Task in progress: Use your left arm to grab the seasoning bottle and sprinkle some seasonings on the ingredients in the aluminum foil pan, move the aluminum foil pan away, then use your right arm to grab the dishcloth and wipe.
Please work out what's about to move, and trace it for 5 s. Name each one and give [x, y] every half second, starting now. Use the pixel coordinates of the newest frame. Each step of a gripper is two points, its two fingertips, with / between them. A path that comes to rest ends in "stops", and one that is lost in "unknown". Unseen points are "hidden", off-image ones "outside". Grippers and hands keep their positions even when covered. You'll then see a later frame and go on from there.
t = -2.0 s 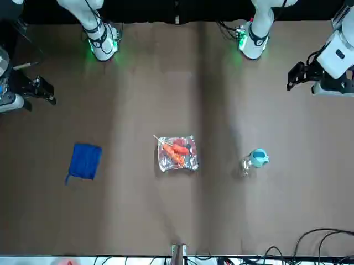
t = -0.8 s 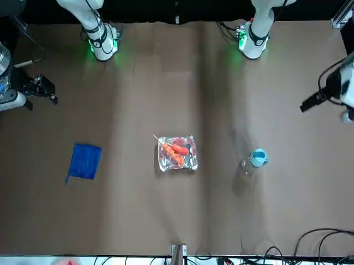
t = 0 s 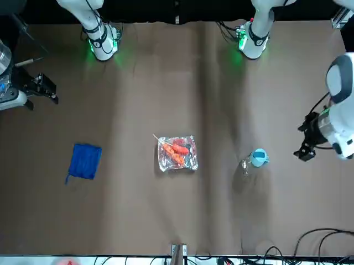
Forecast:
left gripper: [58, 103]/[55, 93] [60, 103]/[57, 92] [60, 102]/[57, 92] [60, 102]/[57, 92] [60, 102]/[57, 92] [60, 102]/[57, 92] [60, 102]/[57, 92] [59, 97]/[57, 88] [58, 96]/[55, 87] [59, 97]/[57, 88] [61, 98]/[59, 89]
right gripper: [301, 160]/[296, 152] [291, 175]/[287, 147] [281, 175]/[278, 146] [272, 175]/[269, 146] [270, 174]/[267, 145] [265, 173]/[263, 145] [266, 172]/[263, 147] [265, 171]/[262, 147] [262, 169]/[260, 150] [261, 167]/[258, 151] [259, 166]/[257, 152]

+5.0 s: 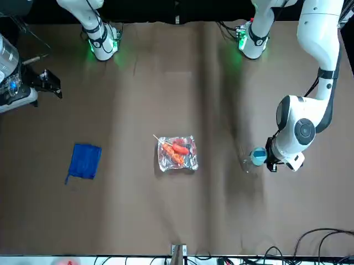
clear seasoning bottle with teal cap: [255, 160] [252, 157] [238, 146] [224, 142] [219, 146] [217, 153] [210, 152] stops
right gripper: [259, 166]/[257, 152] [257, 164]/[255, 150] [244, 154]/[239, 140] [231, 148]/[221, 137] [227, 150]/[215, 140] [224, 155]/[212, 147] [218, 151]/[205, 146] [220, 147]/[207, 148] stops

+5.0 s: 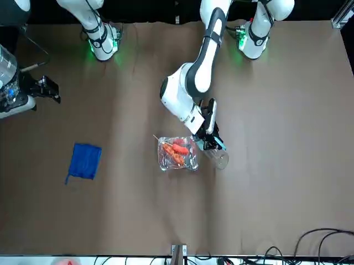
clear seasoning bottle with teal cap: [212, 152] [211, 152] [208, 147] [218, 146] [241, 149] [261, 158] [266, 159] [263, 160] [259, 161] stops
right gripper: [219, 147]/[206, 150] [218, 147]/[205, 150] [216, 145]/[203, 145] [226, 151]/[214, 141] [250, 155]/[243, 141] [269, 165]/[265, 149] [273, 165]/[270, 150] [270, 166]/[267, 150] [266, 167]/[264, 150] [265, 168]/[263, 150] [275, 171]/[274, 148]

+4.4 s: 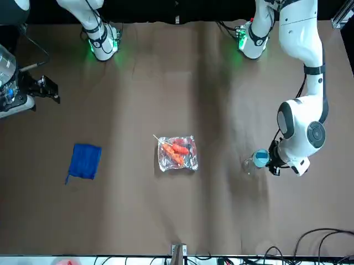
left gripper: [60, 103]/[57, 93] [58, 106]/[56, 97] [57, 109]/[55, 100] [57, 111]/[54, 103] [58, 113]/[55, 104] [58, 113]/[55, 104] [58, 113]/[55, 104] [58, 113]/[55, 104] [58, 113]/[55, 104] [58, 113]/[55, 104] [59, 115]/[57, 107]
right gripper: [263, 168]/[261, 151] [273, 170]/[272, 149] [284, 172]/[283, 147] [289, 165]/[287, 146] [291, 151]/[287, 144] [289, 139]/[288, 134] [284, 123]/[283, 113] [266, 103]/[266, 91] [238, 115]/[237, 107] [213, 134]/[213, 128] [193, 145]/[193, 140]

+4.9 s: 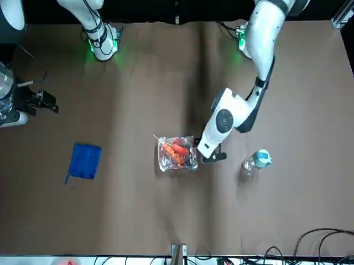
aluminum foil pan with food: [178, 153] [177, 153] [177, 153] [176, 146] [173, 125] [170, 106] [170, 100] stops
blue dishcloth: [85, 161] [85, 161] [85, 161] [85, 161] [85, 161] [85, 161] [84, 161] [88, 160] [113, 156] [140, 145] [155, 143]
left gripper: [58, 113]/[55, 105] [67, 128]/[65, 122] [76, 143]/[74, 140] [84, 154]/[82, 152] [87, 157]/[85, 156] [90, 160]/[87, 159] [90, 161]/[88, 160] [93, 160]/[91, 159] [118, 156]/[116, 154] [147, 145]/[145, 143] [163, 141]/[160, 140]
right gripper: [193, 145]/[194, 140] [190, 146]/[191, 142] [188, 148]/[188, 143] [185, 142]/[185, 138] [181, 121]/[182, 118] [177, 102]/[178, 99] [176, 98]/[177, 94] [180, 103]/[181, 97] [198, 125]/[199, 118] [225, 129]/[226, 121] [254, 124]/[254, 114]

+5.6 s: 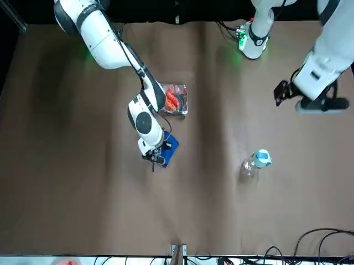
blue dishcloth: [165, 149] [170, 147] [161, 158] [164, 156] [168, 154] [160, 158] [169, 154] [164, 152] [156, 152] [135, 154] [105, 160]
left gripper: [171, 146]/[169, 145] [176, 145]/[174, 143] [167, 156]/[165, 154] [170, 154]/[168, 152] [174, 152]/[171, 150] [166, 156]/[164, 154] [175, 151]/[173, 150] [170, 151]/[168, 150] [164, 151]/[161, 149] [141, 153]/[139, 152] [106, 160]/[104, 158]
right gripper: [277, 105]/[275, 93] [285, 94]/[284, 81] [285, 95]/[284, 81] [285, 95]/[284, 82] [285, 95]/[284, 82] [286, 95]/[285, 82] [284, 95]/[283, 82] stops

